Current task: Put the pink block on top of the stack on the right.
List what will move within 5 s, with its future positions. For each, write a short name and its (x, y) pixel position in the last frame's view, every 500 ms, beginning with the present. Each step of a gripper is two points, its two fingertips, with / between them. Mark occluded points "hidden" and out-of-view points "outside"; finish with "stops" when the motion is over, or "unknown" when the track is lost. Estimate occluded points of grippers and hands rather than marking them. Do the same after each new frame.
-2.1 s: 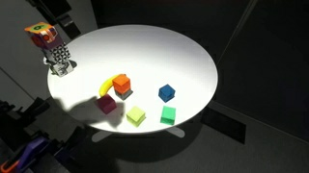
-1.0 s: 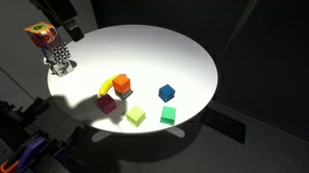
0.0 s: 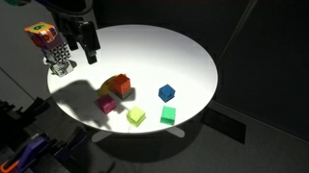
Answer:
gripper: (92, 64)/(75, 51) (100, 75)/(84, 63) (102, 83)/(86, 71) (105, 86)/(90, 75) (105, 87)/(90, 76) (105, 91)/(90, 80) (107, 95)/(92, 84) (109, 99)/(95, 88) (111, 103)/(97, 92) (112, 106)/(99, 95) (111, 106)/(103, 100)

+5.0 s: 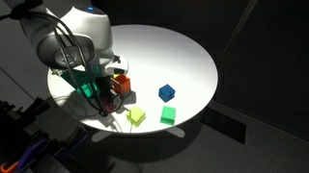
pink block: (107, 104) (104, 103) (102, 99) (98, 92) (102, 84) (106, 76) (114, 74) (119, 74) stops
gripper: (111, 106)/(103, 100) (108, 107)/(100, 100) (106, 101)/(98, 95) (102, 93)/(94, 86) (103, 85)/(94, 78) (112, 77)/(102, 70) (120, 76)/(110, 71) (126, 75)/(116, 72) (130, 77)/(114, 71) (129, 80)/(111, 72) (123, 78)/(105, 69)

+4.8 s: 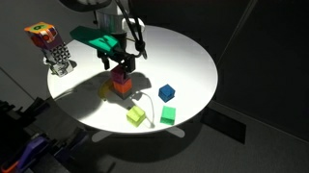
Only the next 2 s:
gripper: (125, 79)/(108, 70) (117, 79)/(100, 69) (102, 82)/(85, 71) (89, 81)/(71, 69) (87, 79)/(69, 67)

